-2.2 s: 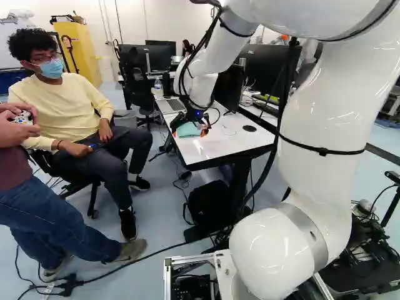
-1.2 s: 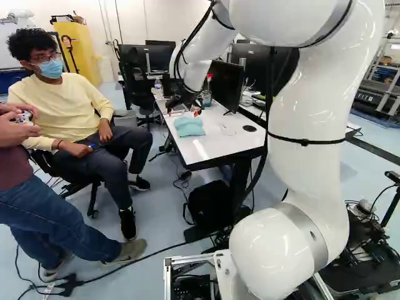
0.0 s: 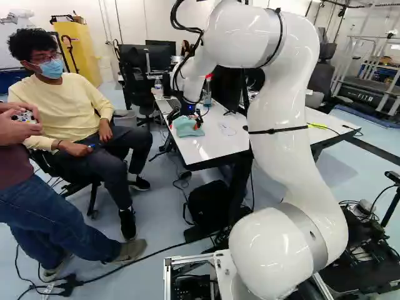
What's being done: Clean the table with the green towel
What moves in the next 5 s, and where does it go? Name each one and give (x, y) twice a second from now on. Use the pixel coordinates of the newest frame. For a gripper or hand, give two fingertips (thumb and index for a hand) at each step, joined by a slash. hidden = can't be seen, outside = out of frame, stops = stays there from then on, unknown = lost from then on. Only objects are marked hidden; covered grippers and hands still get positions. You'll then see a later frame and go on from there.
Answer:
robot's right gripper: (171, 129)/(193, 131) (171, 129)/(193, 131) (171, 129)/(193, 131) (170, 123)/(193, 125) (170, 112)/(192, 115) (176, 102)/(198, 106) (185, 94)/(205, 101) (184, 91)/(206, 95) (179, 90)/(200, 90) (178, 97)/(197, 94) (184, 110)/(203, 107)

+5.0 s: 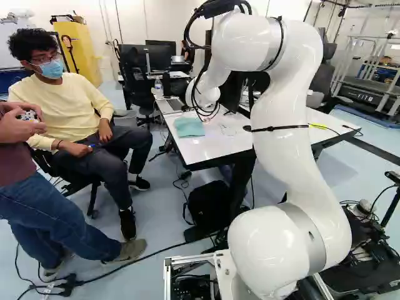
robot's right gripper: (184, 110)/(203, 107) (183, 112)/(202, 109) (177, 109)/(196, 103) (174, 106)/(193, 99) (172, 105)/(191, 98) (173, 109)/(191, 102) (174, 113)/(191, 106) (177, 117)/(193, 111) (178, 114)/(195, 109) (178, 109)/(195, 104) (178, 109)/(195, 104)

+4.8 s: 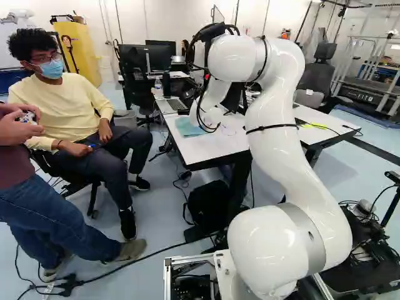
robot's right gripper: (178, 109)/(195, 104) (177, 112)/(194, 107) (177, 114)/(194, 108) (177, 118)/(194, 112) (177, 116)/(194, 110) (177, 111)/(194, 105) (179, 113)/(196, 107) (180, 120)/(198, 113) (180, 129)/(200, 123) (179, 136)/(200, 130) (179, 135)/(200, 129)

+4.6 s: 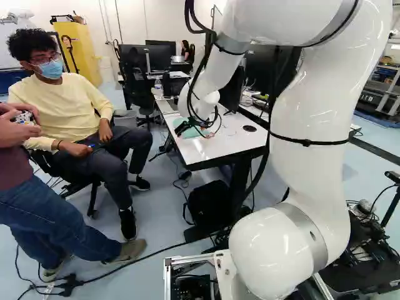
robot's right gripper: (179, 136)/(200, 130) (179, 135)/(200, 129) (178, 123)/(199, 118) (177, 104)/(197, 100) (183, 90)/(204, 88) (198, 92)/(219, 96) (202, 96)/(222, 100) (197, 99)/(218, 103) (189, 107)/(210, 110) (184, 121)/(204, 120) (182, 123)/(201, 117)

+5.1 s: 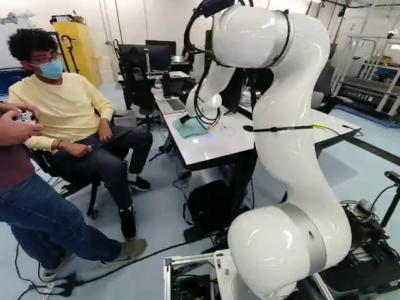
robot's right gripper: (182, 122)/(200, 115) (181, 118)/(197, 108) (173, 113)/(187, 100) (168, 115)/(178, 97) (172, 118)/(177, 97) (183, 128)/(190, 108) (181, 126)/(192, 108) (178, 116)/(193, 101) (191, 119)/(210, 110) (203, 128)/(224, 124) (209, 132)/(231, 130)

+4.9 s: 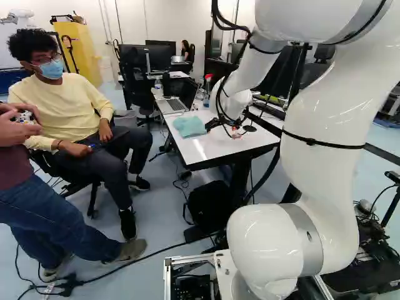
standing operator's left hand (as seen in image): (17, 112)/(41, 127) (17, 114)/(42, 127) (17, 114)/(42, 126) (19, 112)/(42, 126) (23, 114)/(43, 126) (26, 116)/(44, 126) (26, 114)/(44, 126) (25, 114)/(43, 126) (25, 114)/(43, 125) (23, 113)/(44, 125) (22, 113)/(44, 125)
robot's right gripper: (208, 132)/(231, 130) (209, 131)/(232, 129) (211, 135)/(236, 136) (209, 140)/(234, 147) (204, 141)/(227, 155) (207, 131)/(228, 148) (207, 122)/(227, 138) (209, 116)/(227, 131) (210, 112)/(227, 127) (204, 113)/(221, 127) (197, 114)/(213, 126)

